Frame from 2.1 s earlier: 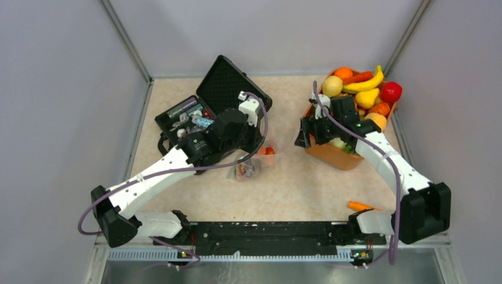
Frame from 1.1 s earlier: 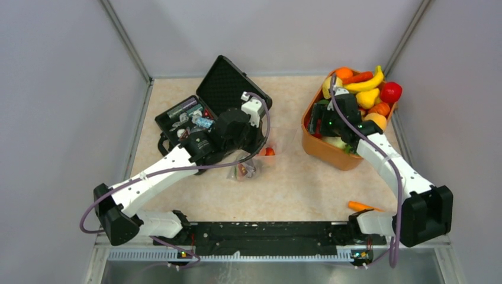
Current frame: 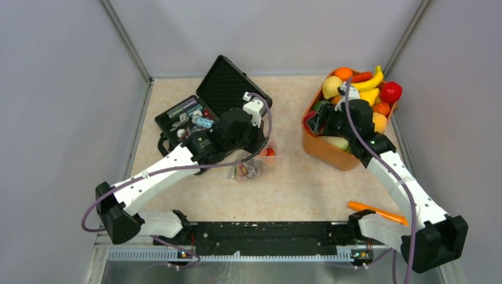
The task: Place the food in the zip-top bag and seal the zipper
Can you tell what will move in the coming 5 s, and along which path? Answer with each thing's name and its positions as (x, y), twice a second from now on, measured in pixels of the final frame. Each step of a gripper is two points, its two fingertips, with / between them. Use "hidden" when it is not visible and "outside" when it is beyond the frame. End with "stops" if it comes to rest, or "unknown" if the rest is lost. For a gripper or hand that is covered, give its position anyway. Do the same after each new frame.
dark red apple: (312, 121) (298, 124) (290, 126) (287, 127) (281, 136) (269, 151) stops
small orange fruit: (267, 156) (268, 157) (267, 155) (265, 151) (259, 152) (249, 155) stops
robot's right gripper: (309, 121)/(322, 122) (298, 120)/(307, 115) (285, 134)/(292, 128) (284, 130)/(296, 124) (282, 133)/(294, 125) (292, 124)/(307, 117) (326, 109)/(345, 114) (335, 117)/(348, 122) (328, 117)/(342, 121) (324, 119)/(338, 121) (320, 122)/(336, 122)

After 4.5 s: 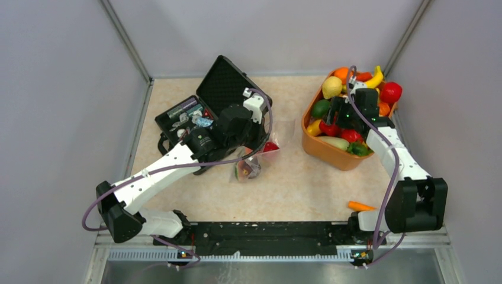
red bell pepper: (330, 126) (325, 128) (322, 128) (319, 127) (317, 126) (315, 128) (313, 129) (312, 128) (310, 124) (314, 117) (300, 116)
robot's right gripper: (323, 119)/(338, 121) (320, 122)/(336, 122) (319, 120)/(336, 120) (314, 130)/(333, 129) (319, 125)/(326, 125) (321, 120)/(327, 120) (314, 127)/(330, 126) (305, 130)/(321, 129) (313, 124)/(317, 124) (317, 117)/(322, 116) (304, 116)/(307, 114)

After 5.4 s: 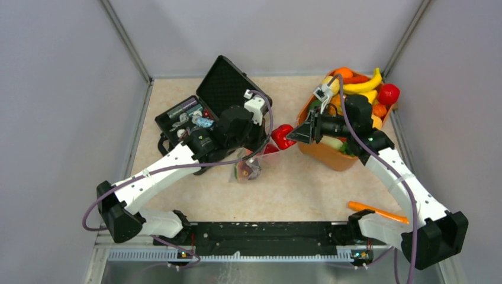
clear zip-top bag: (257, 156) (257, 156) (259, 155) (263, 153) (262, 153) (262, 145) (254, 151) (261, 155) stops
dark red apple: (269, 153) (269, 153) (265, 156) (264, 157) (263, 157) (262, 149) (254, 156) (260, 159) stops
red bell pepper: (283, 137) (284, 134) (273, 145) (271, 144) (269, 144) (265, 137) (261, 148) (272, 152) stops
small orange fruit: (249, 156) (249, 156) (249, 156) hidden hidden (281, 145) hidden hidden hidden hidden hidden
robot's left gripper: (268, 140)/(268, 140) (269, 139)/(269, 139) (268, 138)/(268, 138) (263, 133)/(263, 133) (261, 133)/(261, 133) (251, 128)/(251, 128) (246, 129)/(246, 129) (253, 137)/(253, 137) stops
robot's right gripper: (287, 134)/(290, 132) (288, 132)/(291, 130) (284, 131)/(292, 126) (296, 120)/(306, 116) (285, 131)/(286, 131) (281, 116)/(281, 116) (273, 122)/(278, 120) (303, 103)/(321, 99) (325, 83)/(344, 87) (323, 78)/(339, 82) (322, 81)/(340, 84)

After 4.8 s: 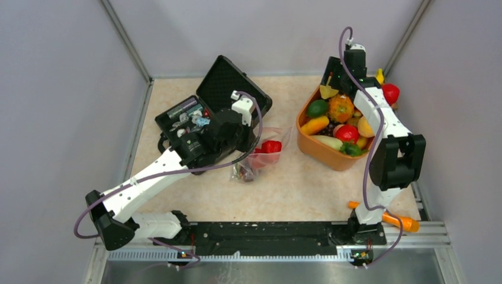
yellow pear: (329, 89) (329, 90) (327, 98) (327, 104) (302, 114) (288, 123) (283, 130) (279, 137) (277, 127) (274, 131) (272, 134)
green avocado: (318, 108) (317, 110) (313, 118) (309, 126) hidden hidden hidden hidden hidden hidden hidden
robot's right gripper: (324, 80)/(340, 84) (323, 85)/(339, 88) (321, 91)/(336, 94) (323, 101)/(337, 104) (298, 112)/(308, 107) (276, 130)/(286, 120) (281, 131)/(291, 119) (275, 140)/(283, 128) (271, 129)/(281, 120) (269, 130)/(280, 126) (267, 129)/(283, 127)

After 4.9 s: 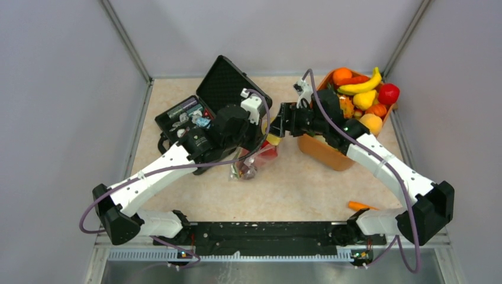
yellow pear: (272, 133) (273, 142) (272, 146) (272, 150) (272, 152) stops
bright red tomato: (388, 94) (388, 94) (388, 94) (388, 94) (388, 95) (387, 95) (386, 96) (378, 97) (358, 103) (332, 106) (299, 124)
robot's right gripper: (267, 129)/(281, 127) (269, 128)/(287, 126) (282, 121)/(301, 120) (323, 99)/(341, 102) (367, 87)/(389, 96) (378, 86)/(400, 93) (382, 88)/(402, 92) (378, 91)/(395, 93) (355, 99)/(370, 102) (340, 100)/(351, 102) (302, 125)/(307, 114)

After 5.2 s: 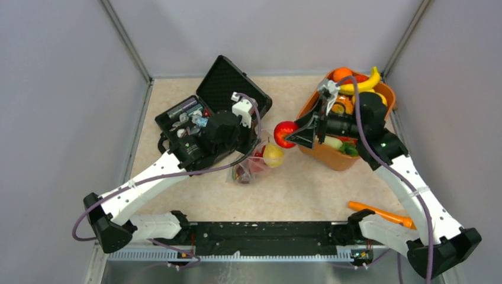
clear zip-top bag: (257, 157) (257, 157) (254, 155) (253, 154) (250, 146) (249, 147) (262, 145) (267, 150) (275, 162) (283, 173) (286, 170)
dark red apple: (254, 163) (254, 163) (251, 162) (249, 161) (243, 156) (243, 157) (259, 158) (261, 164) (271, 177) (281, 189) (284, 185)
red bell pepper: (263, 155) (263, 155) (260, 155) (258, 155) (250, 150) (250, 151) (267, 149) (261, 152) (257, 165) (255, 177) (259, 175)
yellow pear: (273, 155) (274, 155) (271, 158) (269, 155) (261, 148) (263, 150) (269, 137) (270, 141) (273, 155) (276, 168) (279, 166)
bright red tomato: (286, 134) (274, 139) (268, 147) (262, 149) (250, 145) (252, 147) (260, 151) (265, 165) (284, 173) (302, 179) (305, 175)
robot's left gripper: (260, 139)/(260, 139) (260, 139)/(260, 139) (256, 137)/(256, 137) (254, 134)/(254, 134) (242, 126)/(242, 126) (248, 130)/(248, 130) (256, 134)/(259, 135) (239, 128)/(257, 141) (234, 124)/(252, 141) (252, 131)/(260, 158) (264, 145)/(269, 169)
robot's right gripper: (286, 136)/(291, 125) (271, 140)/(280, 132) (266, 149)/(274, 139) (265, 144)/(276, 132) (278, 135)/(293, 130) (272, 138)/(275, 138) (274, 121)/(274, 121) (276, 121)/(276, 121) (272, 129)/(273, 129) (275, 145)/(275, 145) (273, 149)/(273, 149)

